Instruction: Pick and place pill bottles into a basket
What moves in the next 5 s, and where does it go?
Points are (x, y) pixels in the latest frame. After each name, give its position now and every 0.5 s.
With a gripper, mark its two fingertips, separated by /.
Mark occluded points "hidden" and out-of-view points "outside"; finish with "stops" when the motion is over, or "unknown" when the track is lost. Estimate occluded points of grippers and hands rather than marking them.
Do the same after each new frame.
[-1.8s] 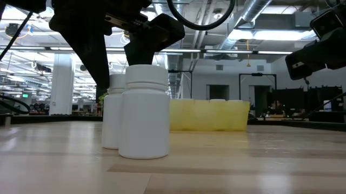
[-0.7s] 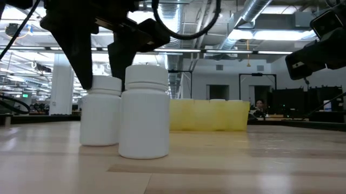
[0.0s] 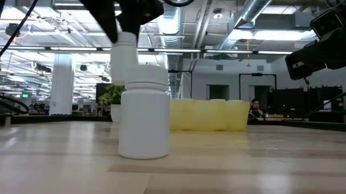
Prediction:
white pill bottle: (124, 59) (166, 56) (179, 71) (177, 86) (178, 90) (176, 101) hidden hidden hidden hidden hidden
robot's left gripper: (134, 48)/(118, 44) (173, 43)/(168, 41) (180, 66)/(178, 65) (178, 79)/(176, 79) (179, 84)/(177, 83) (177, 95)/(175, 95) (175, 104)/(173, 104) (176, 104)/(174, 104) (177, 104)/(174, 104) (179, 98)/(176, 98) (174, 57)/(170, 53)

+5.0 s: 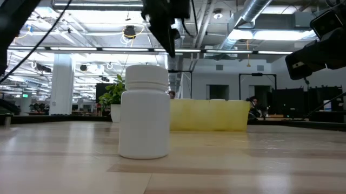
white pill bottle: (144, 112) (144, 112) (144, 112) (144, 112) (144, 112) (144, 112) (144, 112) (144, 112) (145, 112) (147, 112) (155, 102)
robot's left gripper: (174, 57)/(170, 53) (164, 23)/(151, 14) (167, 30)/(143, 13) (172, 37)/(142, 17) (176, 56)/(137, 37) (169, 71)/(127, 57) (167, 93)/(124, 86) (165, 98)/(124, 93) (154, 109)/(125, 108) (155, 109)/(126, 108) (161, 104)/(136, 102)

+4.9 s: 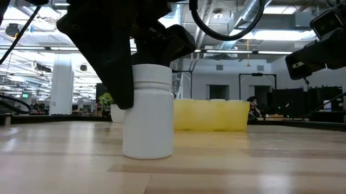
white pill bottle: (149, 112) (181, 62) (202, 44) (200, 59) (192, 75) (191, 88) (190, 101) (190, 102) (188, 109) hidden hidden
robot's left gripper: (158, 109)/(132, 108) (183, 68)/(167, 62) (208, 39)/(204, 34) (199, 58)/(198, 57) (192, 78)/(191, 77) (190, 92)/(190, 92) (188, 100)/(188, 100) (190, 100)/(190, 100) (190, 107)/(190, 107) stops

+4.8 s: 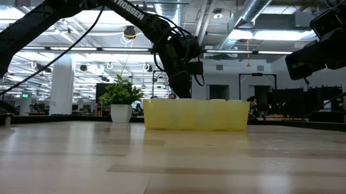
robot's left gripper: (192, 107)/(192, 107) (194, 102)/(194, 102) (191, 51)/(192, 46) (165, 17)/(166, 7) (121, 27)/(112, 14) (104, 46)/(94, 36) (101, 66)/(91, 60) (89, 51)/(76, 44) (76, 35)/(54, 22) (65, 29)/(37, 14) (66, 29)/(37, 14)

